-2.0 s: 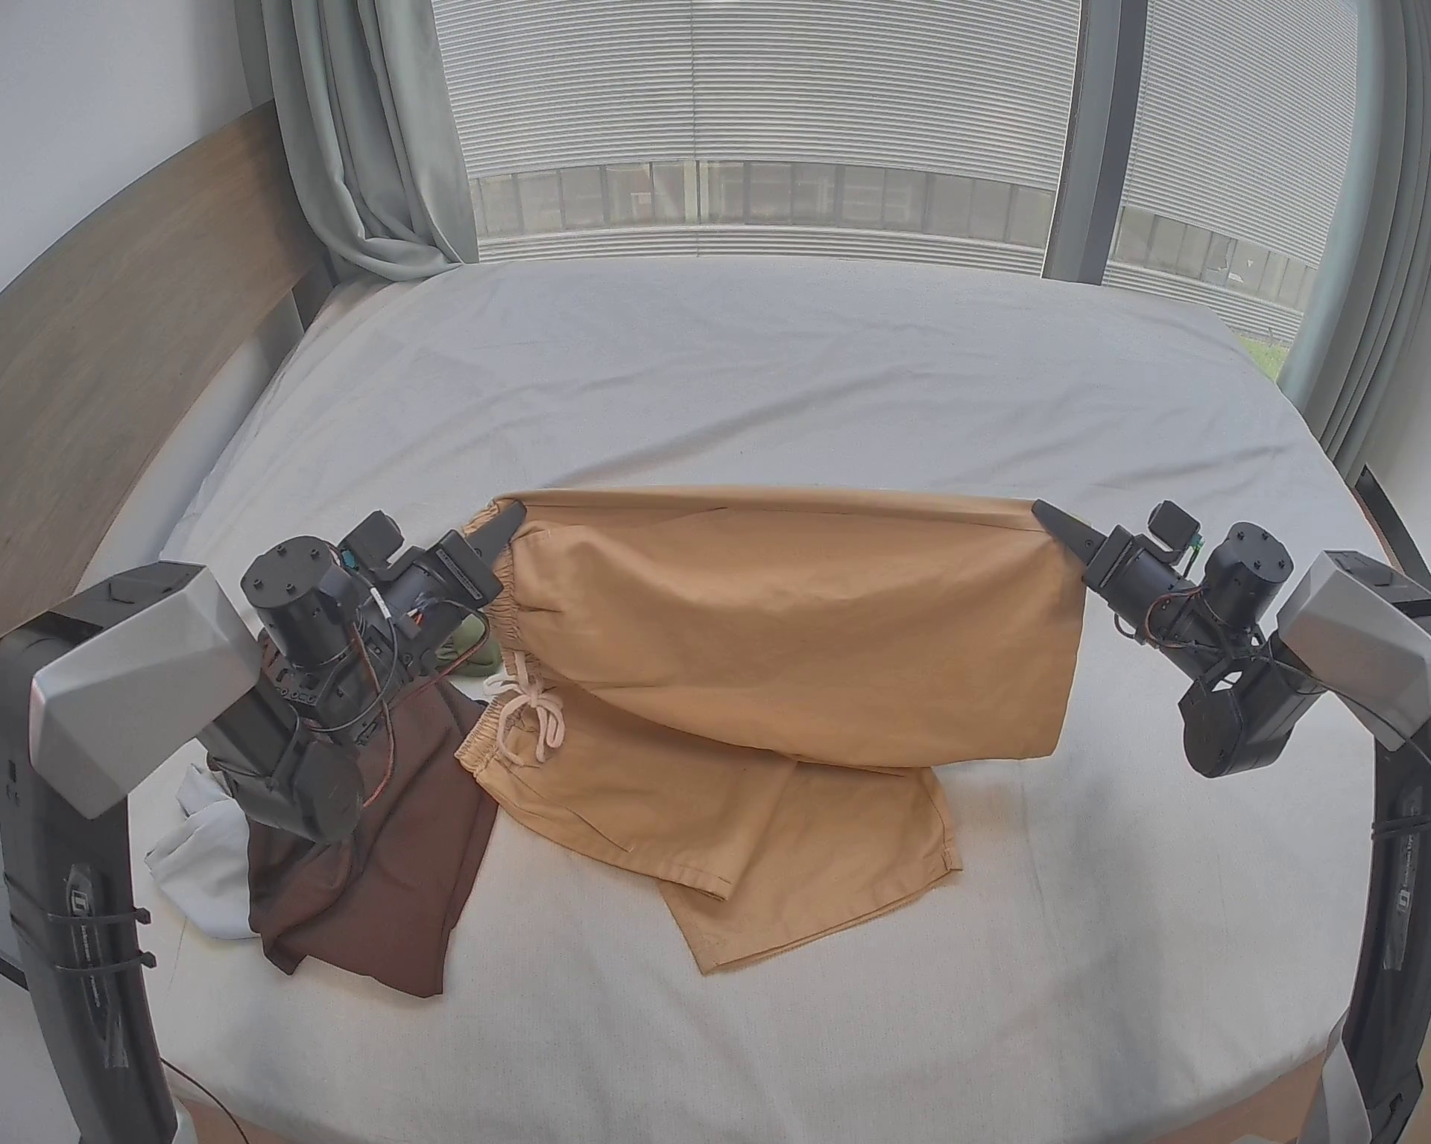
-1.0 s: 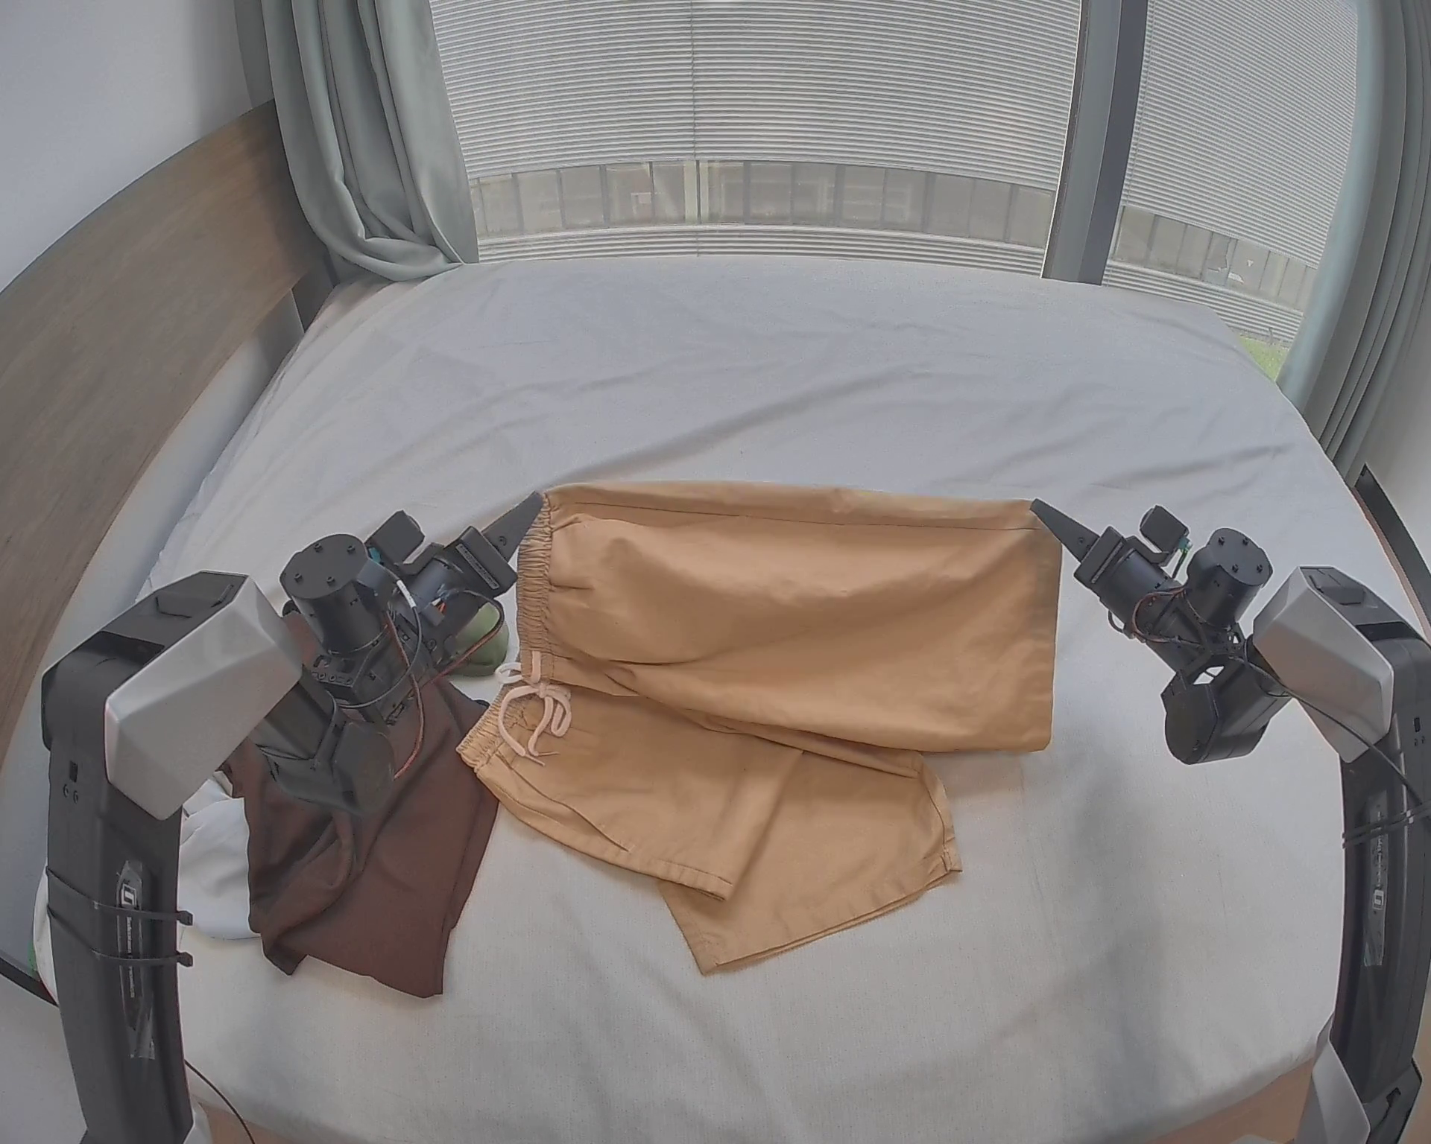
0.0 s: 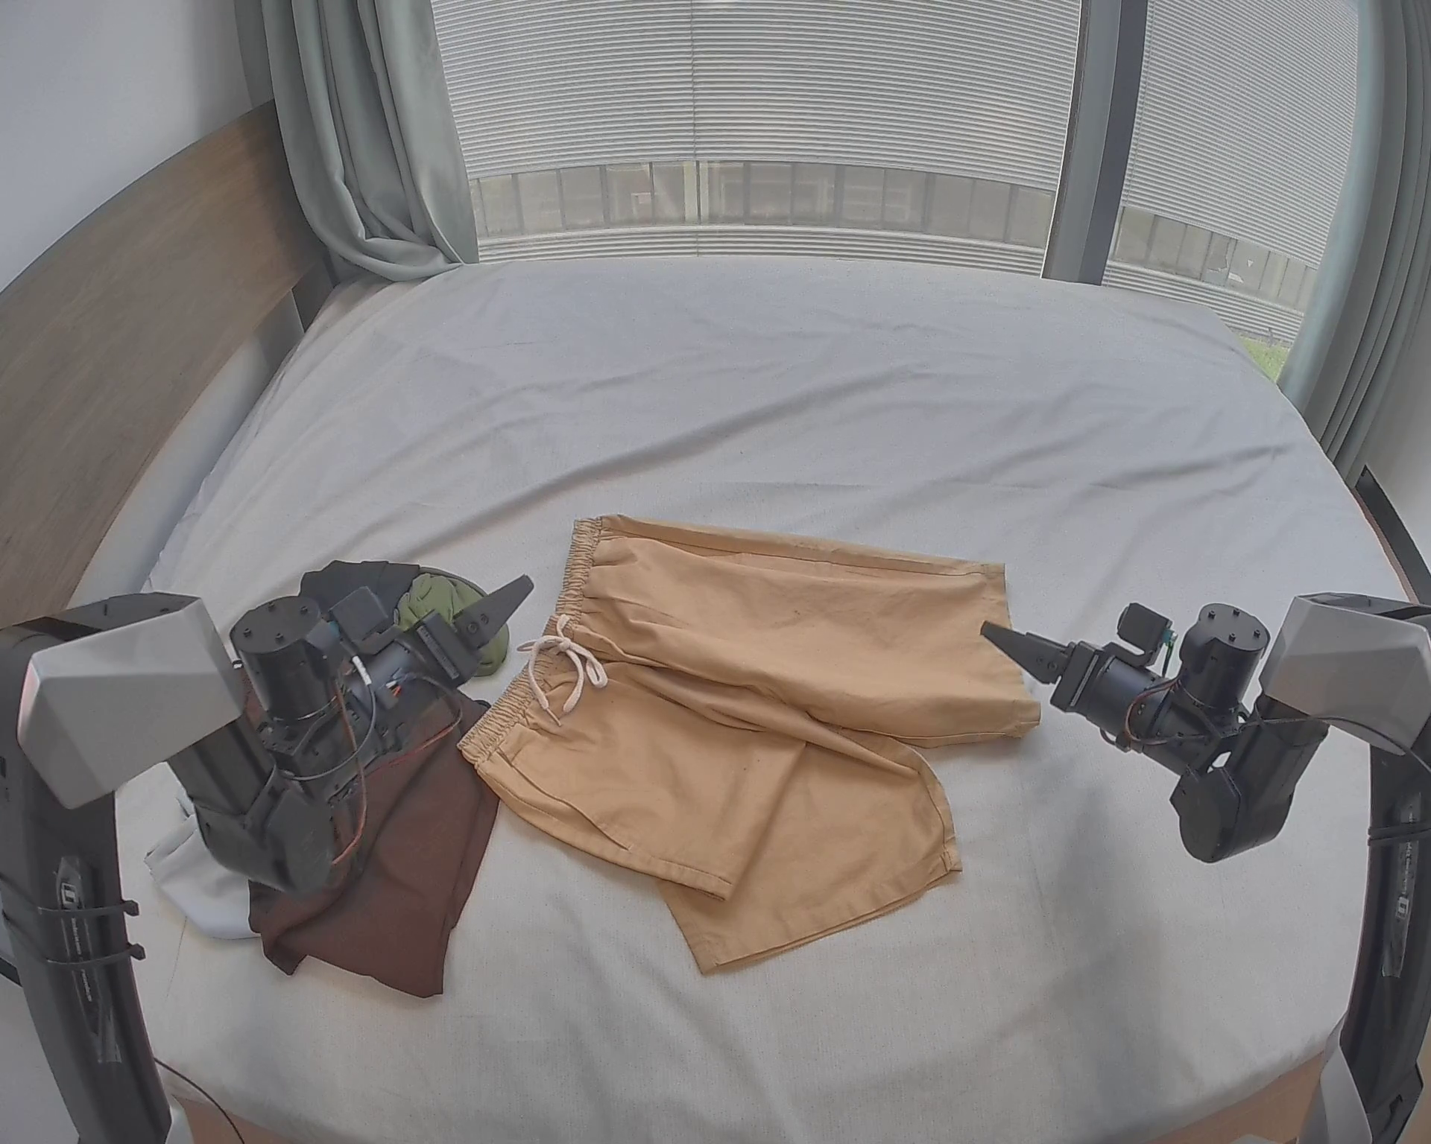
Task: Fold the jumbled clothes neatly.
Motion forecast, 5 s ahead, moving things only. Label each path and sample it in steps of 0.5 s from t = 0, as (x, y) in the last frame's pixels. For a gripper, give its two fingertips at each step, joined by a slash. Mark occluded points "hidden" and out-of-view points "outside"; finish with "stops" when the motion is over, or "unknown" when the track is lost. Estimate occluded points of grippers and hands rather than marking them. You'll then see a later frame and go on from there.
robot's left gripper: (470, 619)/(525, 582) (437, 684)/(499, 664) (447, 712)/(509, 693) (449, 718)/(512, 699) (449, 718)/(512, 699) (449, 718)/(512, 699) (449, 718)/(512, 698) (449, 718)/(512, 699) (449, 722)/(512, 702) (451, 728)/(513, 709) (451, 741)/(513, 722)
robot's right gripper: (991, 623)/(1032, 634) (966, 730)/(1017, 721) (956, 765)/(1008, 757) (937, 807)/(989, 798) (908, 860)/(962, 849) (922, 861)/(936, 859) (970, 820)/(974, 820) (1011, 768)/(1014, 768) (1031, 730)/(1034, 730) (1026, 724)/(1033, 725) (1022, 674)/(1076, 679)

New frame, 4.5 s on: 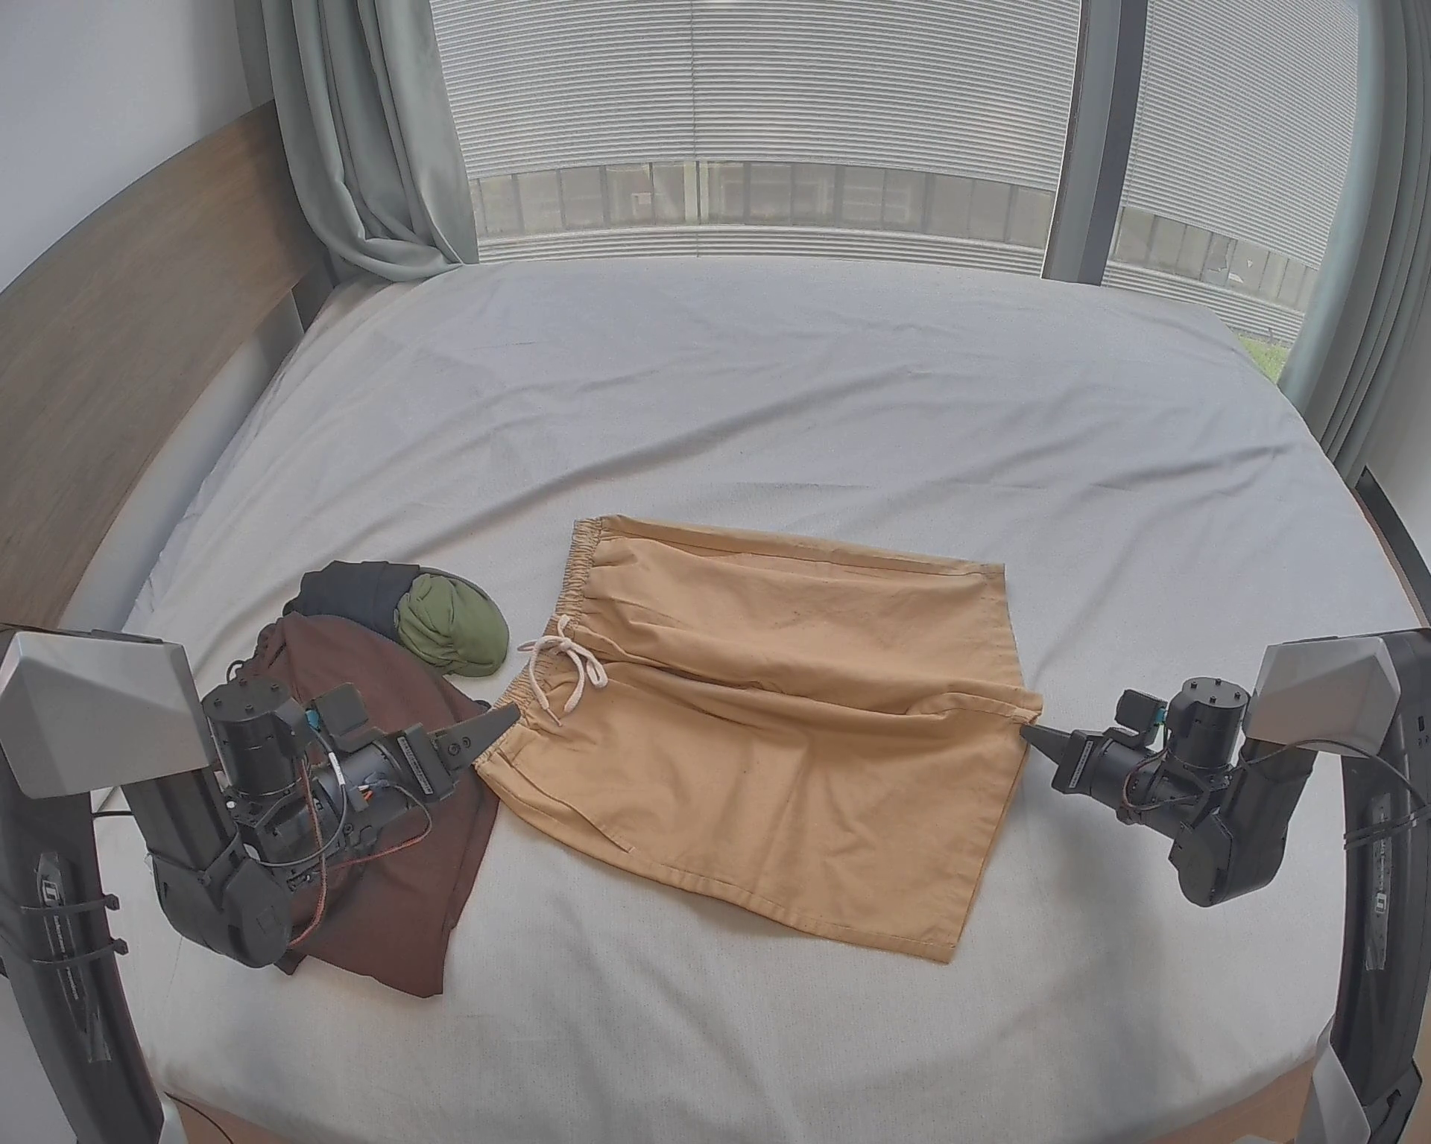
robot's left gripper: (451, 728)/(513, 709) (451, 741)/(513, 722) (449, 753)/(512, 731) (457, 761)/(520, 739) (459, 745)/(523, 721) (492, 737)/(497, 735) stops
robot's right gripper: (1026, 724)/(1033, 725) (1022, 674)/(1076, 679) (985, 673)/(1044, 672) (982, 663)/(1040, 661) (980, 657)/(1038, 654) (972, 671)/(1031, 668) (944, 827)/(1007, 823) (923, 899)/(989, 893) (907, 928)/(974, 922) (886, 934)/(952, 929) (893, 934)/(937, 930)

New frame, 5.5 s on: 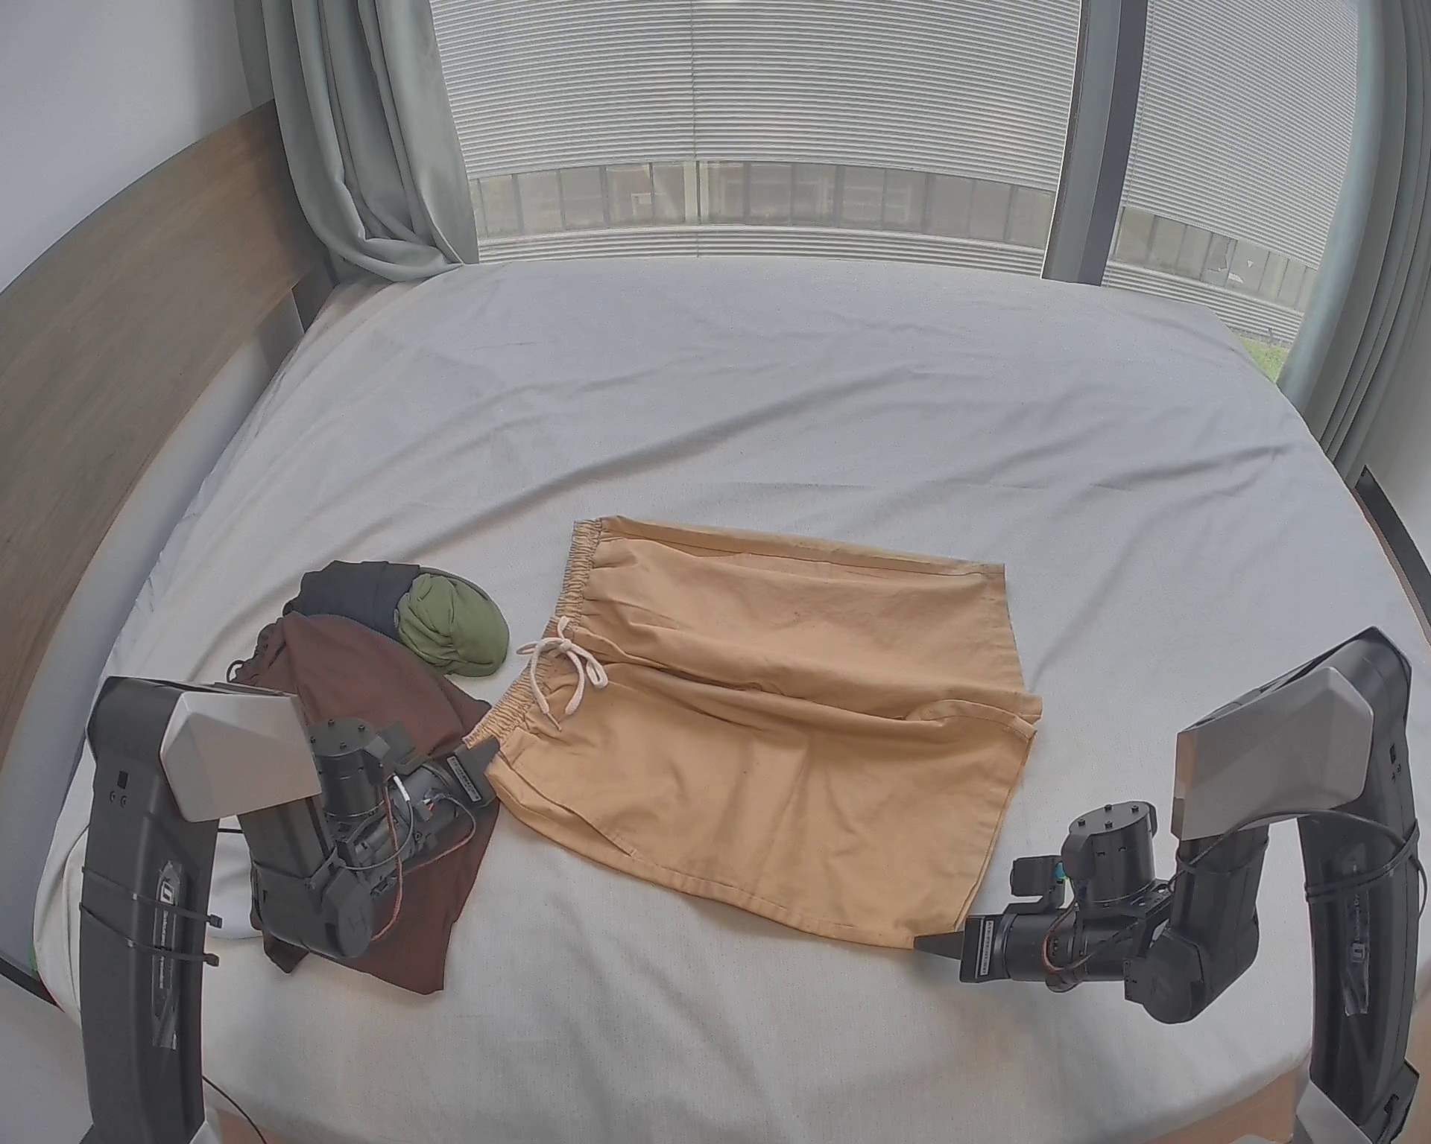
tan drawstring shorts: (780, 724) (782, 750) (784, 777) (785, 790) (785, 793) (785, 795) (784, 797) (782, 806) (780, 816) (774, 820) (774, 807)
robot's left gripper: (490, 742)/(495, 740) (484, 785)/(489, 783) (478, 870)/(484, 869) (484, 887)/(489, 887) (492, 893)/(498, 893) (493, 894)/(499, 894) (493, 894)/(499, 894) (485, 901)/(491, 901) (478, 940)/(484, 941) (478, 963)/(484, 964) (482, 914)/(488, 914)
robot's right gripper: (919, 937)/(923, 937) (948, 956)/(952, 956) (1000, 985)/(1004, 984) (1015, 983)/(1019, 983) (993, 980)/(1056, 970) (984, 980)/(1049, 969) (1017, 975)/(1020, 974) (1026, 985)/(1030, 985) (1033, 997)/(1037, 996) (1035, 978)/(1039, 977) (1039, 941)/(1042, 940)

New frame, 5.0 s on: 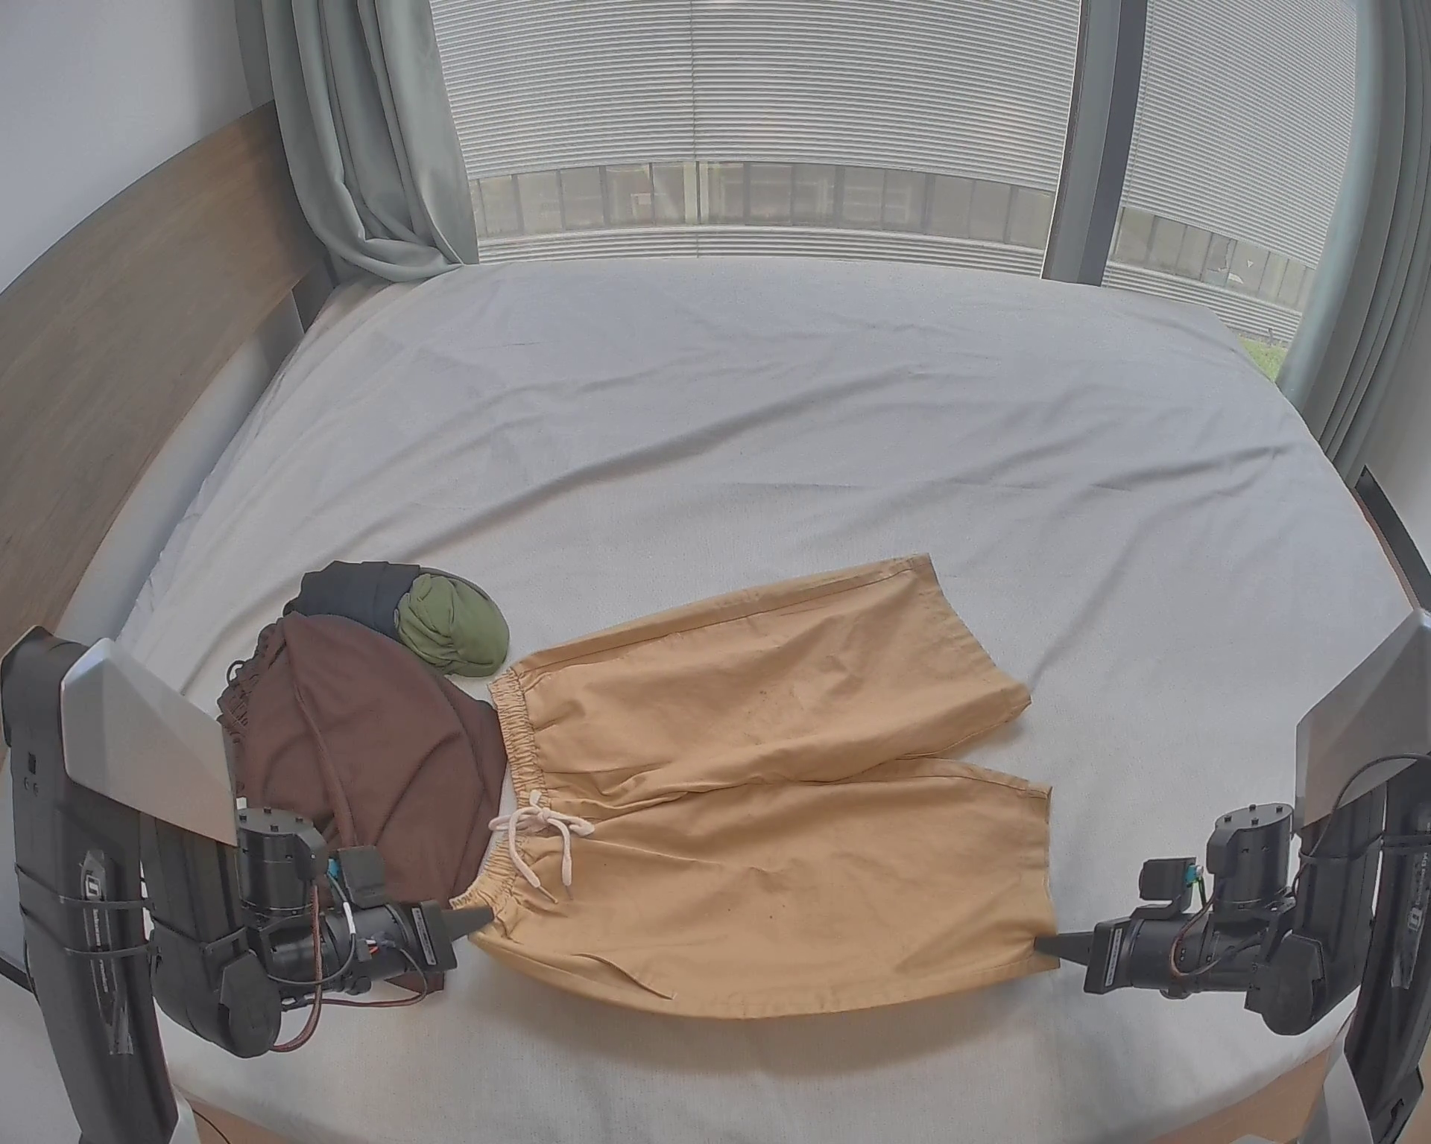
tan drawstring shorts: (774, 807) (767, 762) (771, 732) (780, 713) (783, 702) (786, 692) (787, 684) (788, 681) (785, 682) (777, 683) (770, 682)
robot's left gripper: (482, 914)/(488, 914) (486, 822)/(491, 821) (484, 766)/(489, 763) (488, 747)/(493, 743) (486, 720)/(491, 716) (488, 705)/(492, 701) (485, 684)/(490, 679) (500, 680)/(504, 676) stops
robot's right gripper: (1039, 941)/(1042, 940) (1039, 831)/(1042, 831) (1044, 746)/(1046, 747) (1047, 691)/(1049, 692) (1040, 636)/(1043, 637) (1046, 567)/(1048, 569) (1041, 536)/(1043, 537) (1029, 535)/(1031, 537) (991, 520)/(993, 521) (978, 537)/(980, 539) (968, 547)/(971, 548)

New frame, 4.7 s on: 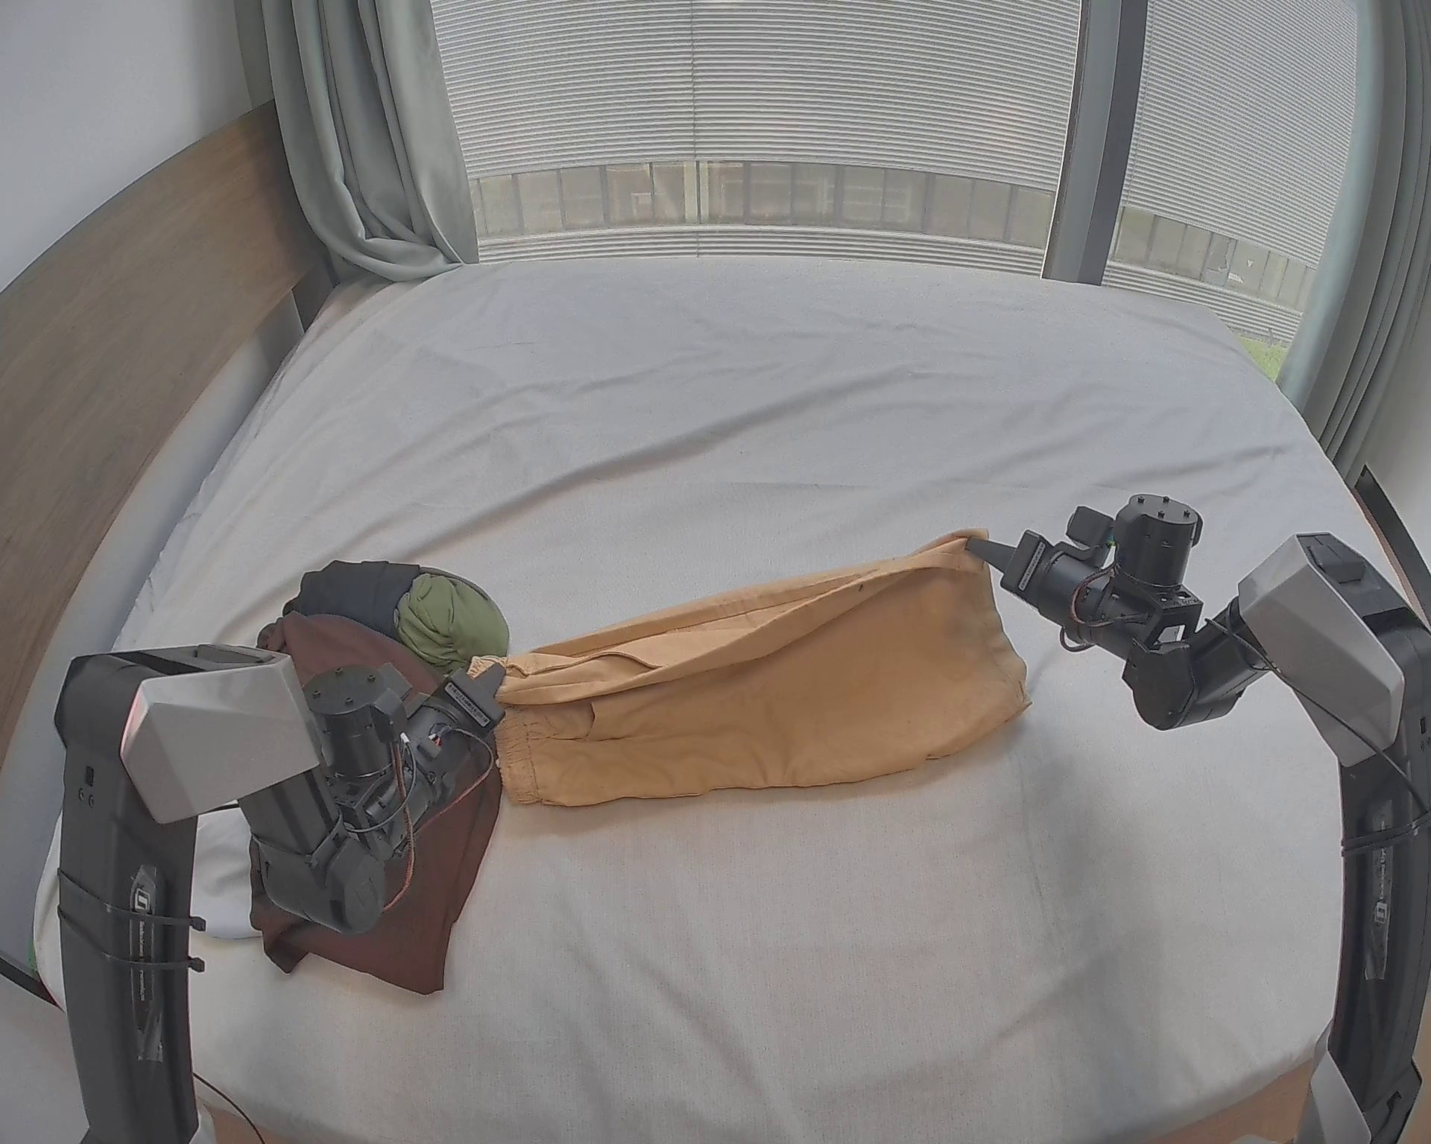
robot's left gripper: (493, 672)/(498, 668) (484, 680)/(506, 658) (434, 684)/(481, 628) (436, 677)/(487, 622) (417, 675)/(500, 665) (411, 705)/(499, 709) stops
robot's right gripper: (973, 541)/(975, 543) (959, 537)/(977, 549) (941, 531)/(990, 564) (943, 570)/(995, 603) (934, 647)/(985, 675) (901, 704)/(954, 729) (886, 737)/(941, 762) (875, 743)/(929, 769) (844, 725)/(898, 754) (827, 712)/(880, 741) (831, 712)/(880, 740)

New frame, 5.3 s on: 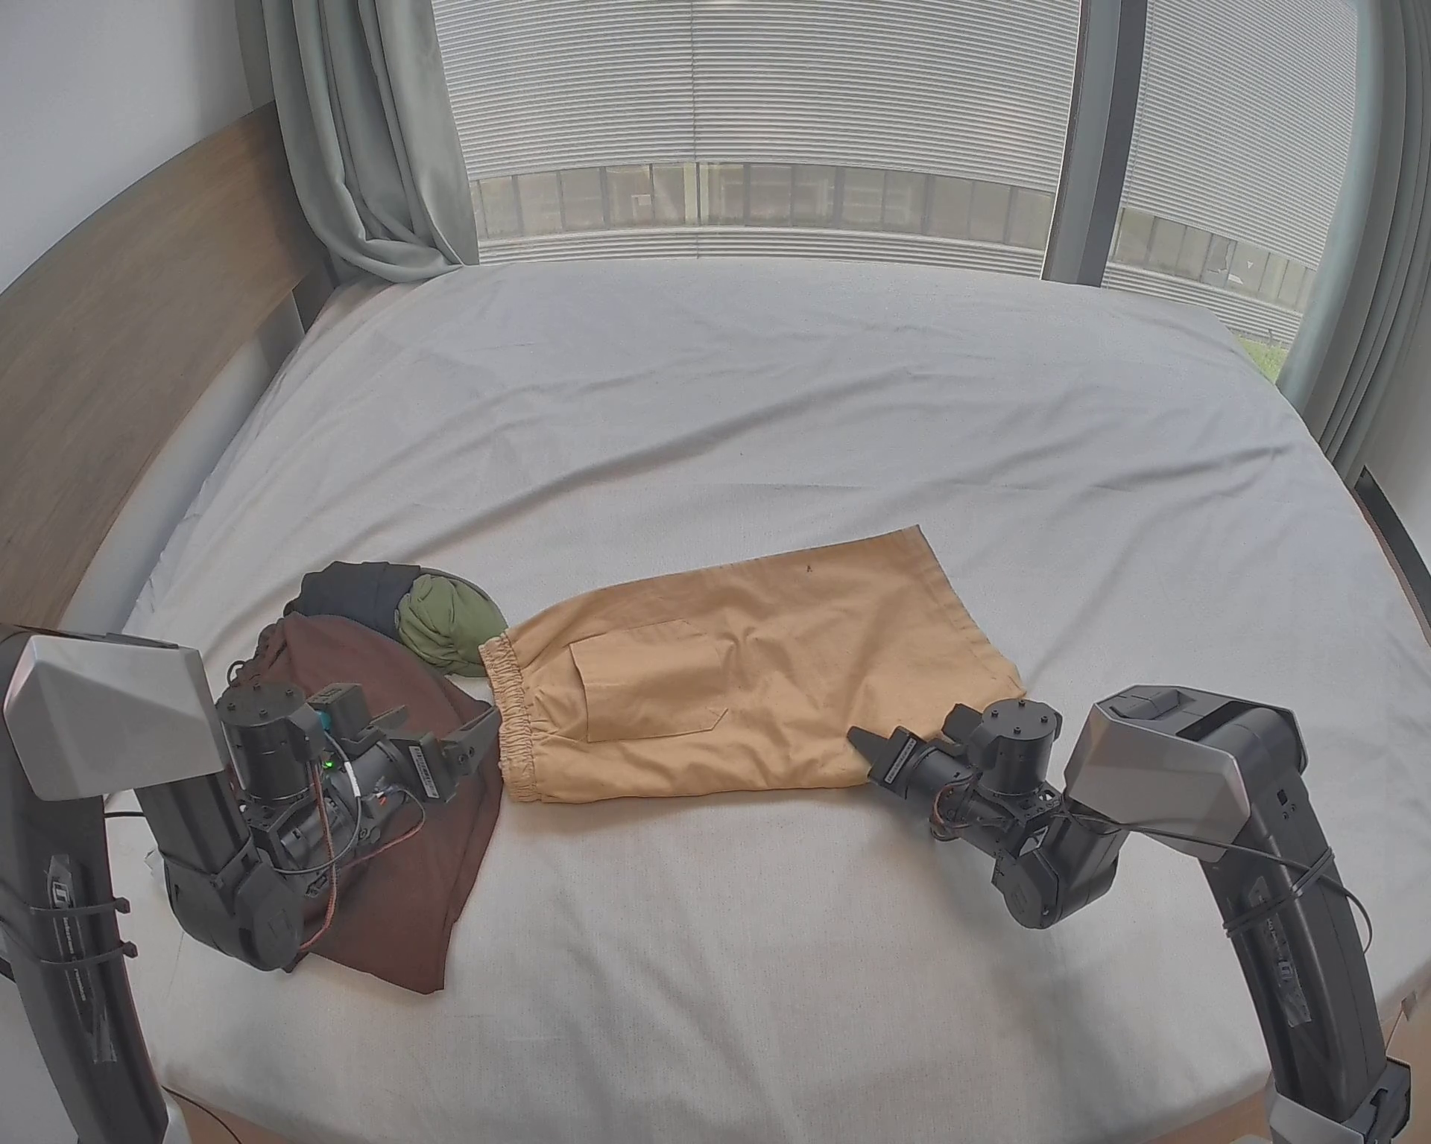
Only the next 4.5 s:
tan drawstring shorts: (760, 677) (770, 693) (795, 729) (829, 777) (847, 808) (855, 821) stops
robot's left gripper: (408, 708)/(495, 711) (413, 719)/(499, 722) (415, 723)/(500, 726) (415, 725)/(500, 728) (420, 731)/(505, 735) (441, 739)/(523, 738) (468, 744)/(547, 733) (508, 771)/(583, 749) (519, 816)/(593, 793) (546, 847)/(619, 824)
robot's right gripper: (855, 730)/(858, 732) (862, 746)/(866, 747) (891, 778)/(895, 779) (932, 855)/(936, 856) (954, 899)/(958, 900) (933, 901)/(986, 910) (919, 972)/(996, 971) (905, 889)/(973, 894) (936, 855)/(998, 868) (942, 846)/(1003, 861)

